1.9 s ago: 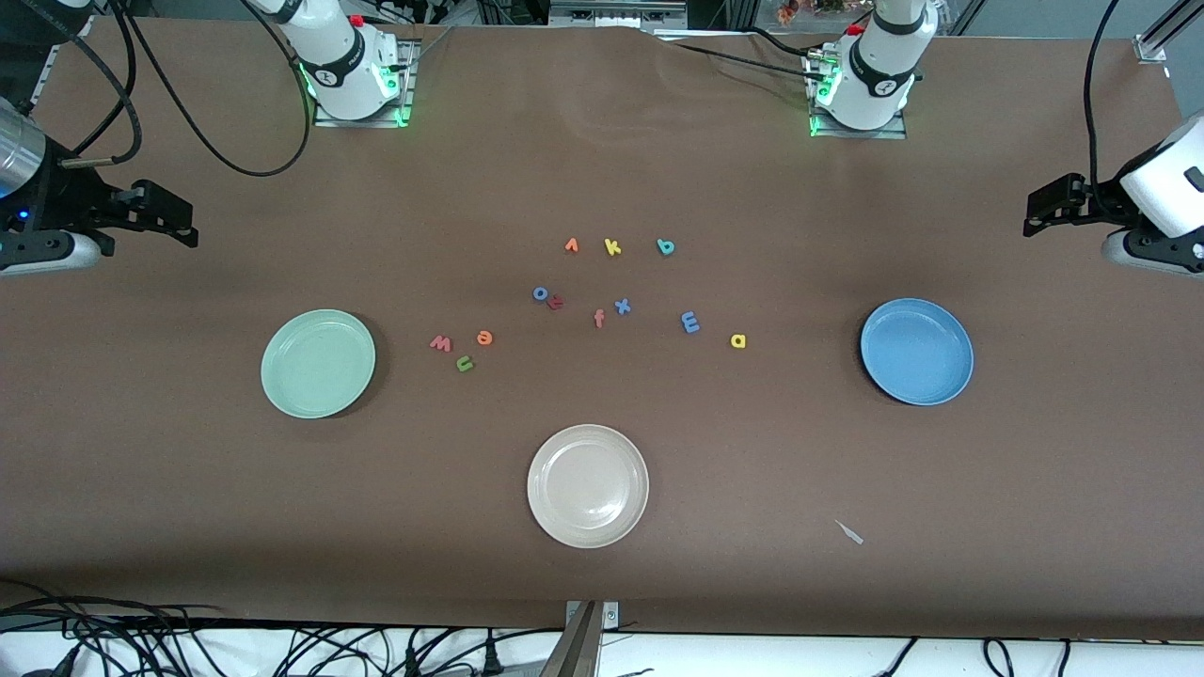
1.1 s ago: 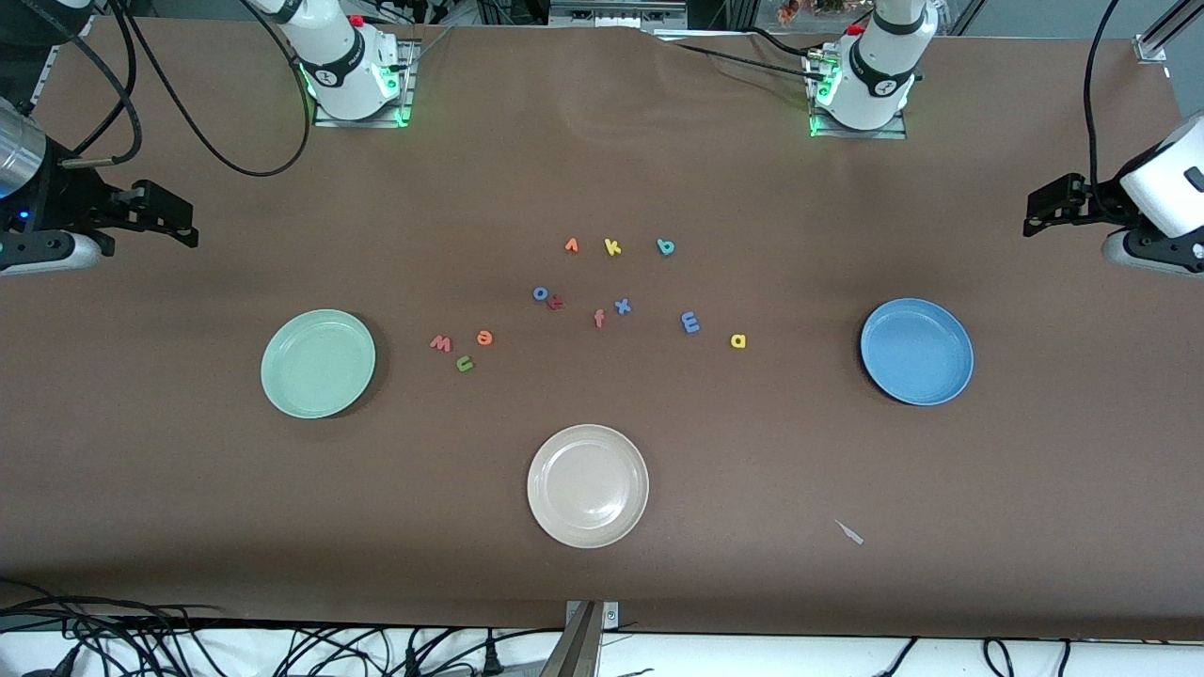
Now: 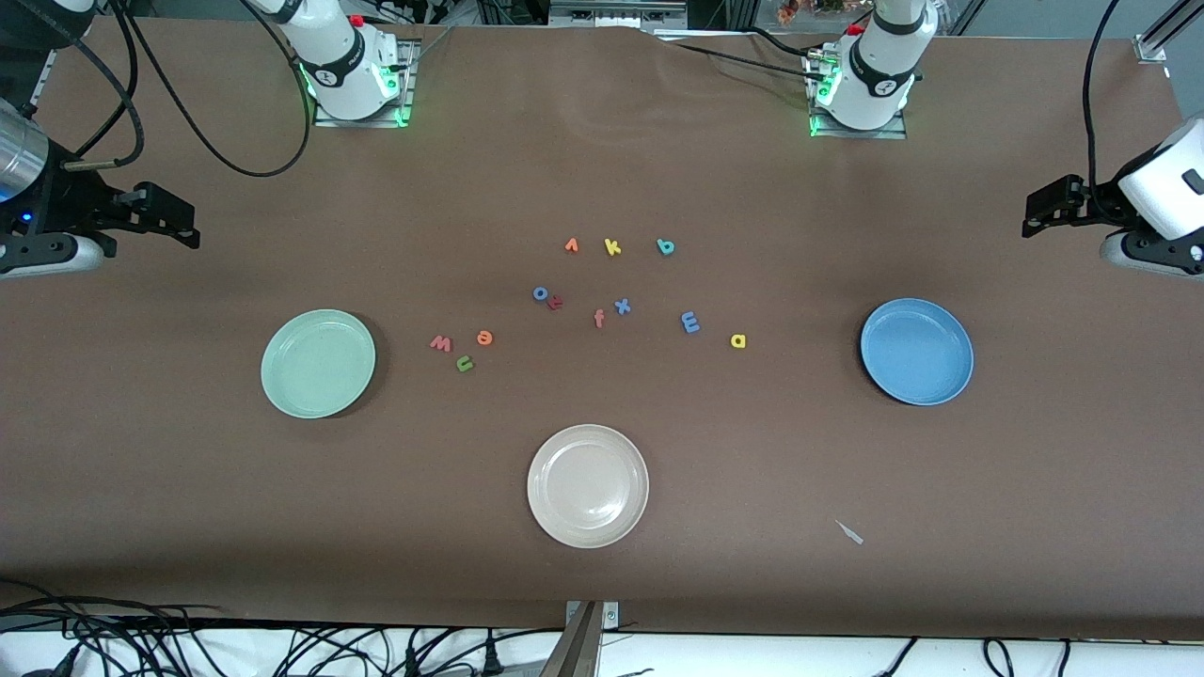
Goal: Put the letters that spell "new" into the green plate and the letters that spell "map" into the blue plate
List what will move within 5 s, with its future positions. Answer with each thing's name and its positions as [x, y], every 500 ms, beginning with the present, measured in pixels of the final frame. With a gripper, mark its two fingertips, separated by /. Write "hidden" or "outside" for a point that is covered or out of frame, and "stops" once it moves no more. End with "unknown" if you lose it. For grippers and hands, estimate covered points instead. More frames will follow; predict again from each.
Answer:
robot's left gripper: [1023, 233]/[1099, 247] [1022, 233]/[1098, 248] [1022, 233]/[1098, 248] [1022, 233]/[1097, 248] [1022, 233]/[1097, 248] [1022, 233]/[1097, 248] [1022, 233]/[1097, 248] [1022, 233]/[1097, 248] [1020, 234]/[1095, 249] [945, 267]/[1010, 287] [836, 290]/[893, 310]
robot's right gripper: [119, 250]/[195, 242] [120, 250]/[195, 242] [120, 250]/[195, 242] [120, 250]/[195, 242] [120, 250]/[195, 242] [122, 250]/[197, 243] [122, 250]/[197, 243] [126, 250]/[200, 243] [127, 251]/[202, 243] [129, 251]/[203, 243] [143, 255]/[217, 246]

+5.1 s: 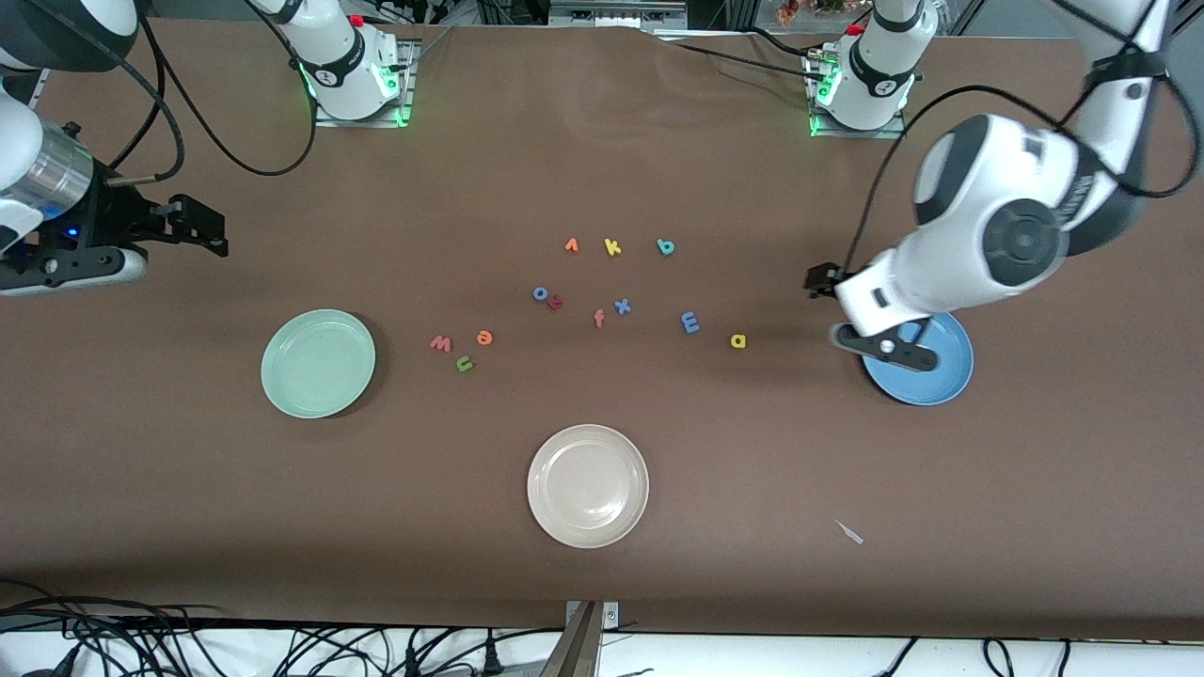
yellow letter a: [737, 340] [737, 340] hidden hidden hidden hidden hidden hidden hidden [896, 365] [896, 365]
robot's left gripper: [811, 294]/[868, 312] [731, 307]/[782, 318] [714, 325]/[762, 332] [711, 340]/[752, 345] [719, 338]/[748, 341] [725, 339]/[739, 341] [746, 340]/[760, 342] [824, 349]/[839, 354] [911, 350]/[924, 359] [896, 348]/[925, 368] [803, 343]/[853, 358]
robot's right gripper: [150, 260]/[223, 250] [201, 285]/[268, 278] [290, 313]/[352, 310] [336, 327]/[393, 326] [367, 322]/[420, 325] [381, 324]/[431, 328] [409, 320]/[457, 325] [415, 327]/[461, 332] [417, 331]/[461, 335] [416, 338]/[456, 341] [419, 341]/[452, 343]

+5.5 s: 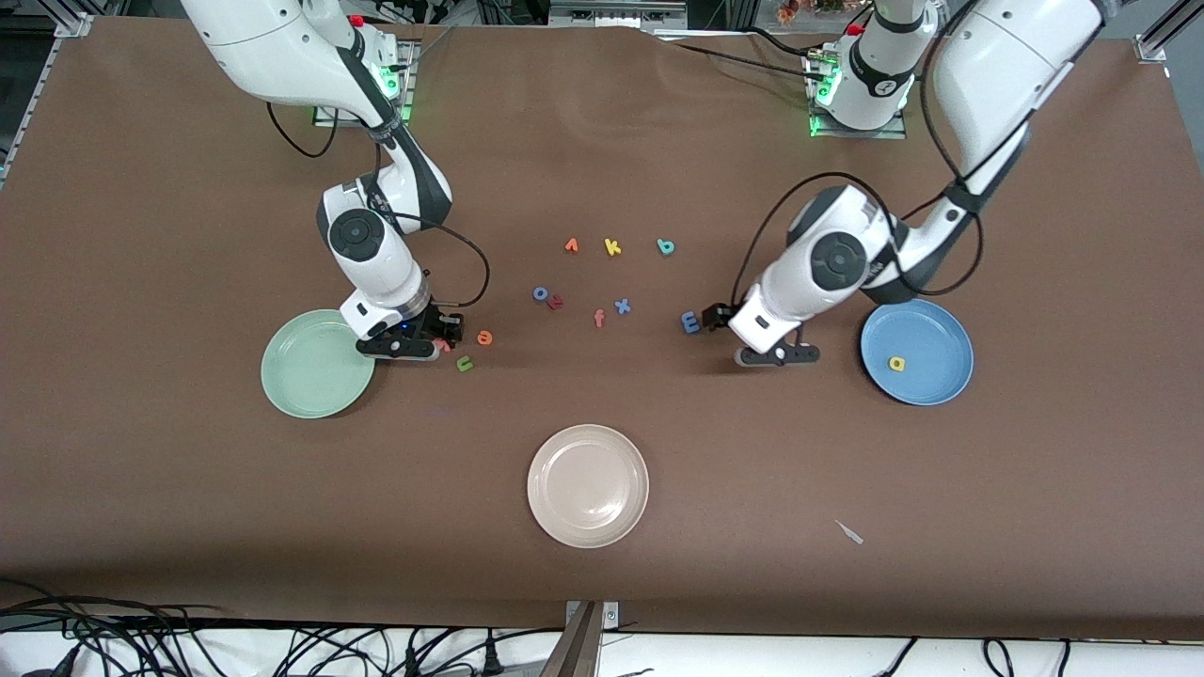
blue letter m: [690, 322] [690, 322] hidden hidden hidden hidden [881, 340] [888, 337] [910, 350] stops
red letter w: [440, 342] [439, 343] [422, 350] [366, 358] [347, 350] stops
robot's left gripper: [709, 326]/[756, 325] [667, 316]/[713, 305] [667, 325]/[706, 314] [679, 325]/[692, 321] [716, 332]/[731, 330] [800, 345]/[815, 348] [890, 351]/[903, 359] [875, 342]/[906, 359] [825, 318]/[872, 332] [711, 279]/[759, 280] [659, 248]/[705, 239]
robot's right gripper: [420, 343]/[451, 345] [427, 346]/[446, 347] [416, 351]/[435, 352] [346, 357]/[367, 356] [319, 349]/[342, 347] [307, 348]/[354, 344] [314, 349]/[362, 345] stops

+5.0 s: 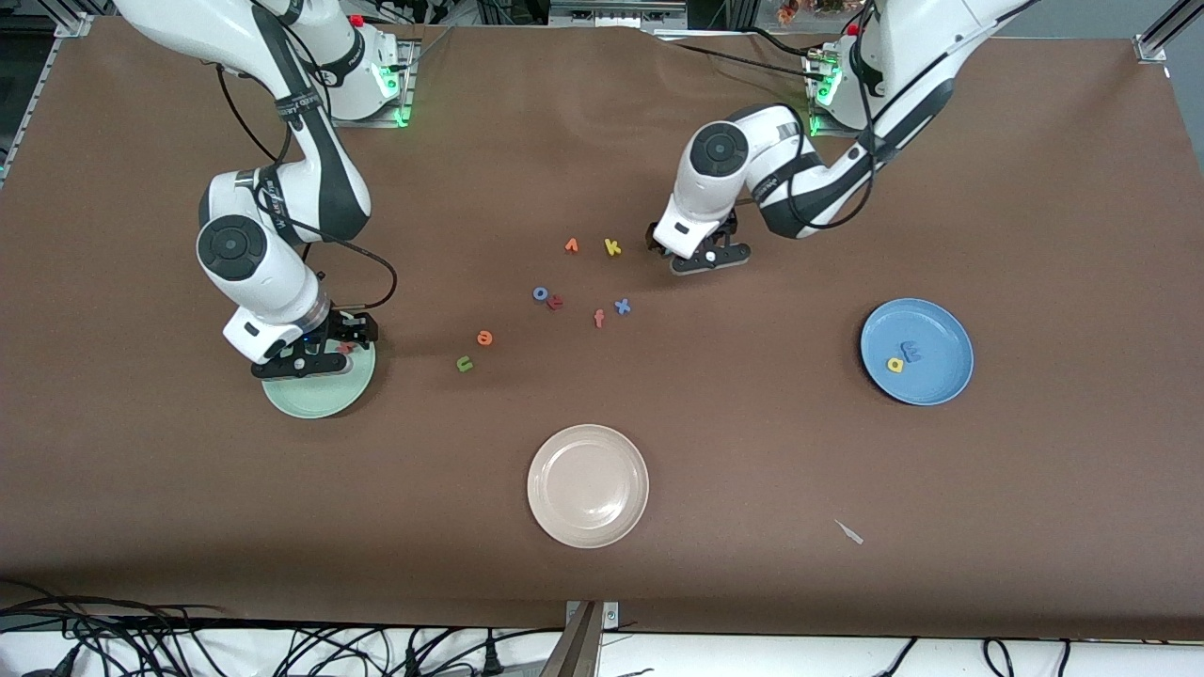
robot's left gripper: [661, 250]/[707, 241] [647, 245]/[689, 234] [647, 244]/[678, 235] [652, 245]/[673, 240] [655, 247]/[668, 244] [677, 277]/[690, 274] [756, 313]/[771, 312] [856, 342]/[870, 345] [901, 340]/[921, 352] [928, 340]/[977, 364] [949, 344]/[1002, 361]
robot's right gripper: [315, 349]/[363, 345] [315, 349]/[363, 345] [314, 349]/[364, 345] [345, 343]/[394, 343] [355, 339]/[405, 345] [401, 336]/[445, 353] [433, 343]/[470, 365] [440, 353]/[475, 375] [446, 358]/[471, 374] [456, 365]/[467, 372] [405, 356]/[419, 362]

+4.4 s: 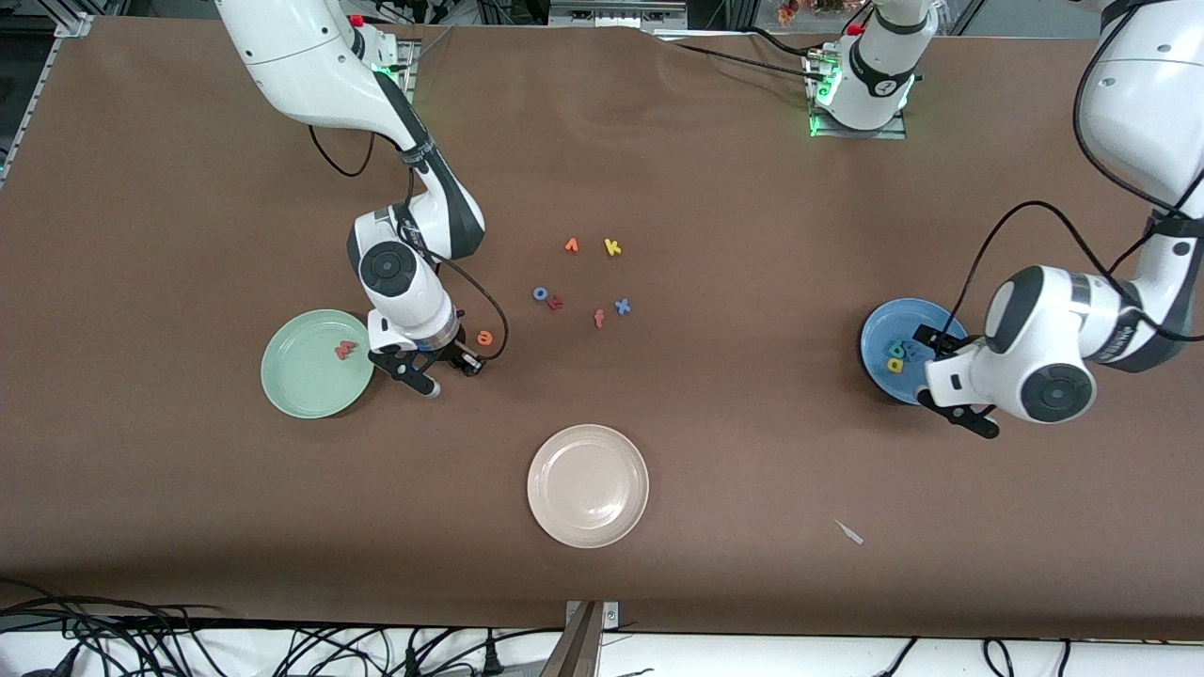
robot's left gripper: [924, 339]/[970, 362] [939, 344]/[991, 364] [980, 326]/[1042, 340] [1015, 253]/[1093, 269] [1014, 227]/[1087, 242] stops
robot's right gripper: [456, 365]/[468, 372] [426, 359]/[439, 365] [317, 350]/[333, 352] [299, 339]/[315, 339] [305, 336]/[346, 338] [391, 321]/[429, 330] [454, 318]/[489, 332] [462, 326]/[495, 340] [471, 329]/[497, 340] stops

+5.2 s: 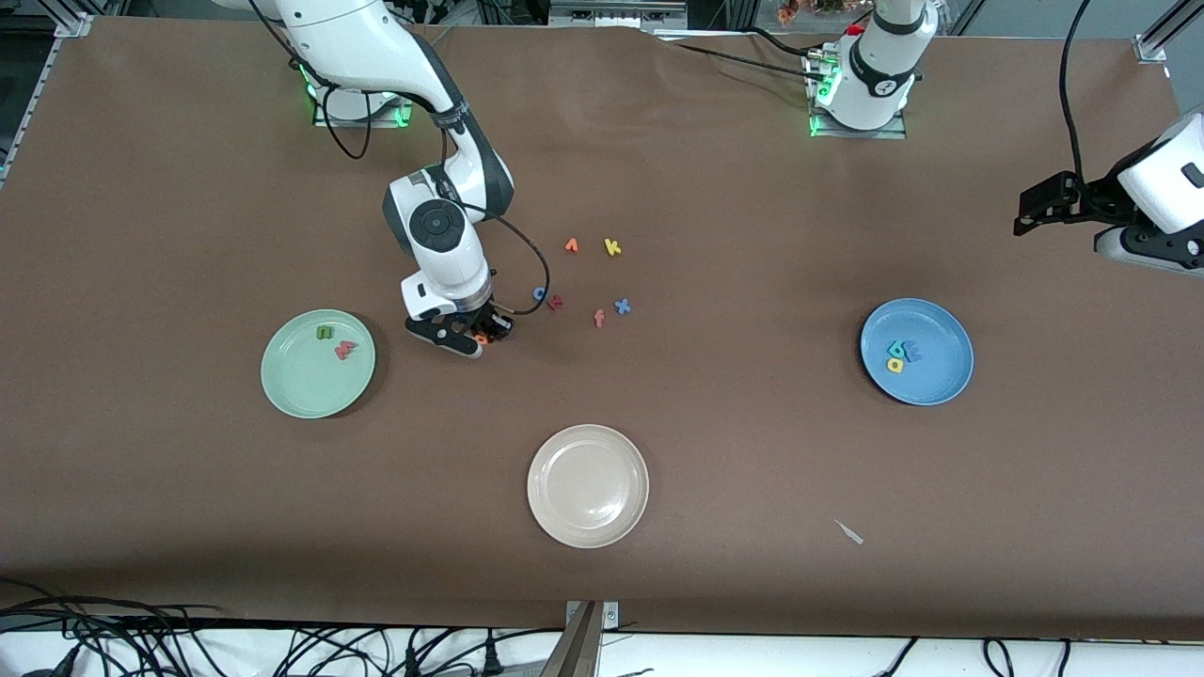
orange letter e: [482, 337] [427, 345] [341, 355] [310, 358] [322, 361] stops
robot's right gripper: [477, 334]/[490, 339] [438, 341]/[451, 345] [324, 351]/[341, 352] [280, 342]/[310, 341] [269, 339]/[318, 338] [254, 341]/[316, 337] [239, 330]/[305, 324] [176, 276]/[247, 266] [184, 265]/[254, 255] [173, 265]/[245, 254] [169, 264]/[242, 253]

